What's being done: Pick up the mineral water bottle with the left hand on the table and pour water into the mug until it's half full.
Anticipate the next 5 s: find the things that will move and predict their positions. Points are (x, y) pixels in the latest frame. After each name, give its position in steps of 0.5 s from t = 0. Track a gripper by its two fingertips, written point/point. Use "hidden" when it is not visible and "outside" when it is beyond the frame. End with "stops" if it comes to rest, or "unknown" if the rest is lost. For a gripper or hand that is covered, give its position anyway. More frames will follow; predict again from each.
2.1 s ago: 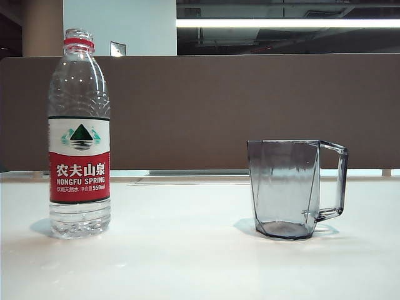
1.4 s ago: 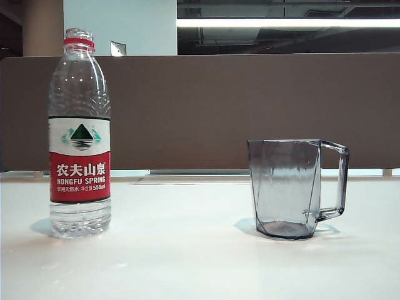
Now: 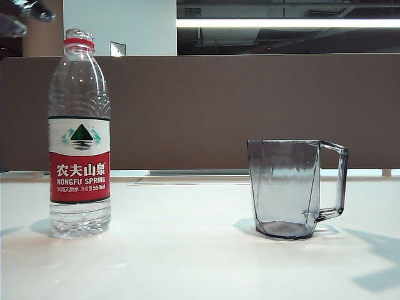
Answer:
clear water bottle with red label: (79, 137) (79, 137) (79, 137) (79, 137) (79, 137) (79, 137) (79, 137) (79, 137) (79, 137) (81, 136) (89, 132)
robot's left gripper: (21, 31)/(48, 18) (43, 69)/(77, 49) (70, 100)/(105, 89) (60, 135)/(99, 123) (68, 140)/(108, 127) (83, 149)/(121, 134) (83, 145)/(121, 132) (84, 143)/(123, 132) (86, 141)/(124, 131) (90, 140)/(119, 132) (95, 139)/(112, 135)
robot's right gripper: outside outside outside (374, 2)/(374, 2) (374, 3)/(374, 3) (376, 11)/(376, 11) stops

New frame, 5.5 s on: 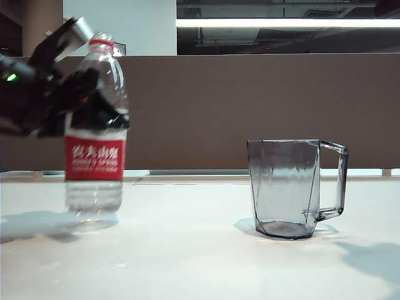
clear water bottle with red label: (97, 127) (139, 113) (181, 124) (209, 126) (203, 126) (200, 127) (202, 131) (206, 136) (206, 131) (208, 124) (207, 124)
robot's left gripper: (112, 131)/(130, 127) (139, 115)/(159, 118) (190, 125)/(208, 132) (217, 127)/(230, 143) (211, 125)/(219, 145) (209, 127)/(214, 148) (210, 127)/(213, 149) (213, 135)/(214, 158) (216, 120)/(217, 144) stops
robot's right gripper: (377, 17)/(377, 17) (379, 36)/(379, 36) (380, 38)/(380, 38) (380, 39)/(380, 39) (381, 41)/(381, 41) (385, 47)/(385, 47) stops

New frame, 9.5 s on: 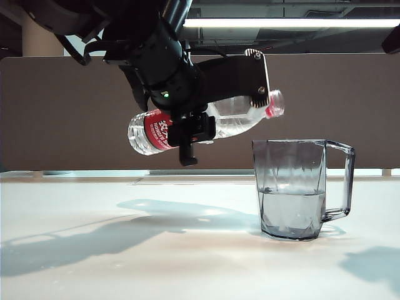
clear water bottle with red label: (204, 120) (204, 116) (186, 74) (136, 98) (86, 123) (73, 125) (92, 129) (105, 135) (108, 139) (108, 138) (104, 137)
robot's left gripper: (212, 115)/(213, 139) (211, 111)/(214, 134) (190, 73)/(207, 85) (133, 103)/(155, 105) (97, 127)/(122, 128) (74, 128)/(102, 129) (87, 131)/(114, 130) (111, 140)/(135, 140) (109, 142)/(154, 141) (101, 142)/(151, 143) (85, 135)/(137, 137)

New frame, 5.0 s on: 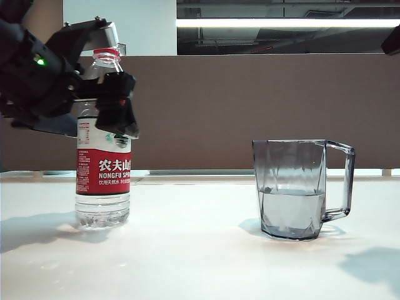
robot's left gripper: (87, 135)/(138, 136) (73, 127)/(125, 127) (62, 108)/(72, 107) (33, 30)/(36, 28) (24, 33)/(27, 31) outside outside outside outside outside outside
robot's right gripper: (385, 51)/(385, 51) (383, 50)/(383, 50) (385, 59)/(385, 59) stops

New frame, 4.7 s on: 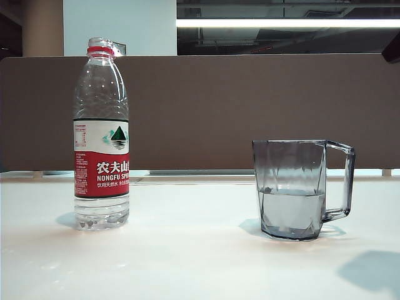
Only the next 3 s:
robot's right gripper: (386, 59)/(386, 59) (385, 59)/(385, 59) (394, 77)/(394, 77) outside outside outside outside

